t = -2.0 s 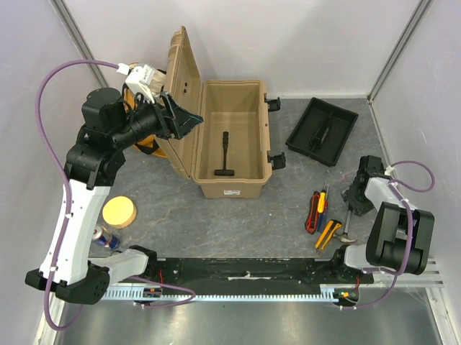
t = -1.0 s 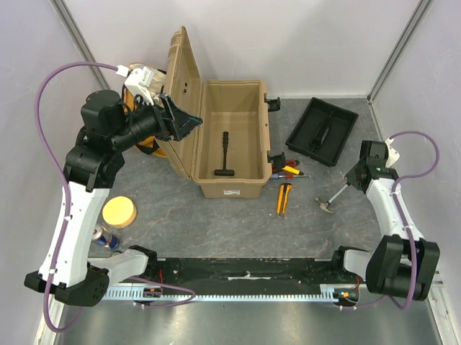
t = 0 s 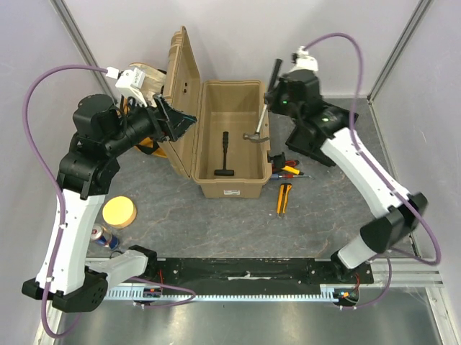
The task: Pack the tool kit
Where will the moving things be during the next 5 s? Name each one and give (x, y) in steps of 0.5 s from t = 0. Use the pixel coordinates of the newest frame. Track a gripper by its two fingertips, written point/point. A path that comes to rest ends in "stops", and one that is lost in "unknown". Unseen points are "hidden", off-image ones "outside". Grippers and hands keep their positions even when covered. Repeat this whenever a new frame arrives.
claw hammer: (264, 109) (255, 122) (245, 135) (241, 138) stops
black tool tray: (322, 132) (322, 132) (322, 132) (322, 132) (322, 132) (322, 132) (322, 132) (322, 132) (323, 131) (318, 115) (305, 86)
robot's left gripper: (178, 117)/(195, 119) (166, 111)/(185, 112) (158, 108)/(179, 106) (148, 104)/(170, 100) (147, 103)/(170, 98) (159, 104)/(182, 103) (156, 104)/(179, 104) (156, 107)/(179, 107) (154, 107)/(177, 106) (150, 106)/(174, 105) (138, 107)/(163, 105)
robot's right gripper: (272, 95)/(272, 95) (245, 115)/(245, 115) (242, 120)/(244, 120) (236, 117)/(249, 116) (263, 88)/(282, 90) (275, 127)/(292, 130) (309, 124)/(325, 131) (313, 133)/(326, 138) (320, 136)/(325, 138) (328, 127)/(334, 129) (328, 84)/(335, 87)

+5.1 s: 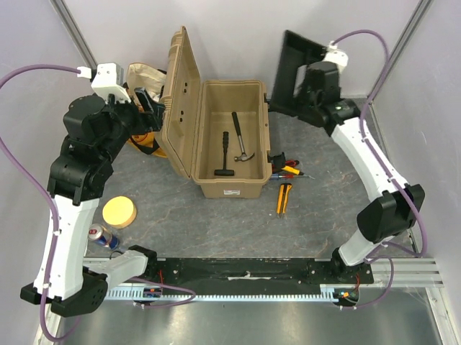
black tool tray: (301, 78) (244, 108) (229, 131) (228, 135) (228, 136) (229, 138) (230, 142) stops
robot's left gripper: (138, 108)/(163, 106) (141, 114)/(165, 112) (139, 121)/(163, 119) stops
robot's right gripper: (302, 86)/(310, 89) (239, 113)/(248, 114) (229, 130)/(238, 131) (229, 139)/(237, 140) (229, 139)/(237, 140) (228, 140)/(236, 140) (232, 144)/(240, 143) stops

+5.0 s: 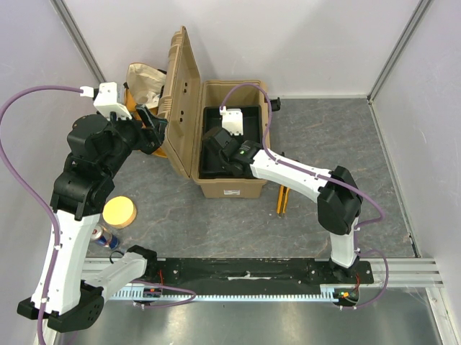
robot's right gripper: (231, 145)/(239, 145) (230, 147)/(238, 147) (229, 148)/(237, 148) (226, 149)/(243, 148) (229, 143)/(242, 143) (230, 143)/(238, 142) (229, 135)/(237, 134) (227, 137)/(235, 138) (228, 141)/(236, 141) (228, 141)/(236, 142) (225, 137)/(244, 139)

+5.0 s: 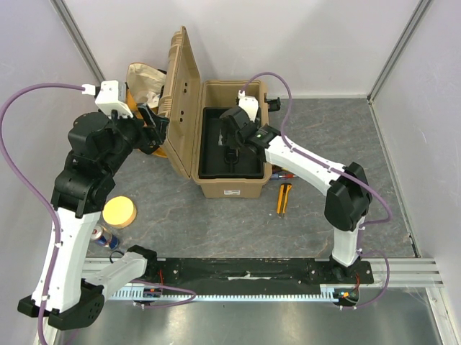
yellow utility knife: (284, 200) (284, 200) (284, 200) (284, 200) (283, 200) (285, 200) hidden (247, 123) (221, 141) (213, 149) (213, 153)
robot's left gripper: (143, 121)/(167, 120) (141, 117)/(170, 116) (148, 116)/(176, 118) (148, 117)/(175, 119) (148, 117)/(175, 119) (148, 118)/(176, 120) (145, 118)/(173, 121) (146, 117)/(173, 120) (143, 125)/(170, 128) (147, 138)/(173, 140) (139, 144)/(166, 146)
robot's right gripper: (225, 136)/(245, 138) (280, 119)/(303, 126) (300, 180)/(322, 185) (280, 192)/(301, 194) (280, 198)/(297, 201) (288, 200)/(295, 201) (300, 170)/(308, 173) (250, 118)/(259, 120) (213, 141)/(221, 140) (210, 148)/(217, 148) (208, 145)/(221, 147)

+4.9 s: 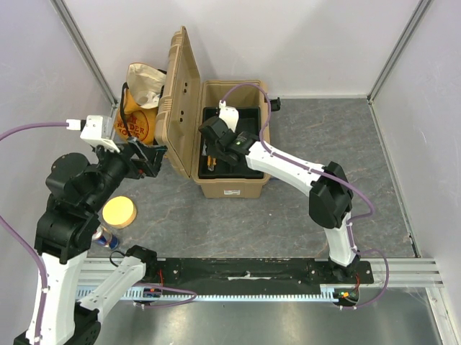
blue and red screwdriver: hidden (290, 176) (290, 176) (290, 176) (289, 176) (288, 176) (291, 179) (299, 187) (311, 194) (315, 197) (307, 177)
robot's left gripper: (139, 144)/(166, 145) (144, 147)/(169, 152) (148, 144)/(172, 150) (152, 141)/(175, 143) (150, 135)/(174, 134) (144, 132)/(168, 131) (141, 135)/(166, 136) (139, 144)/(165, 149) (136, 146)/(162, 151) (137, 150)/(163, 155) (137, 151)/(163, 157)
robot's right gripper: (208, 147)/(221, 148) (263, 116)/(282, 120) (312, 154)/(329, 163) (296, 178)/(302, 184) (291, 175)/(297, 181) (293, 171)/(299, 177) (296, 171)/(300, 174) (305, 175)/(308, 176) (303, 182)/(320, 187) (309, 200)/(320, 204) (310, 187)/(311, 188)

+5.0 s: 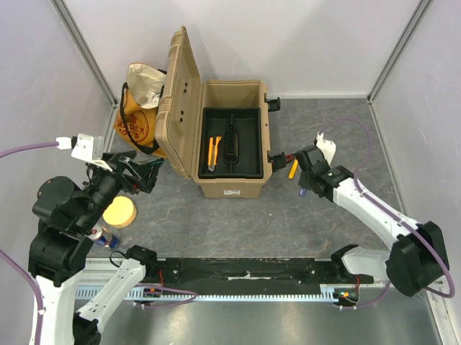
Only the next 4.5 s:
blue and red screwdriver: (306, 175) (275, 157) (248, 143) (244, 148) stops
robot's right gripper: (308, 181)/(309, 181) (270, 141)/(271, 141) (249, 151)/(250, 151) (245, 144)/(255, 144) (291, 145)/(311, 151) (301, 173)/(318, 179) (291, 173)/(302, 176) (290, 165)/(302, 170) (292, 162)/(300, 166) (298, 164)/(300, 165)

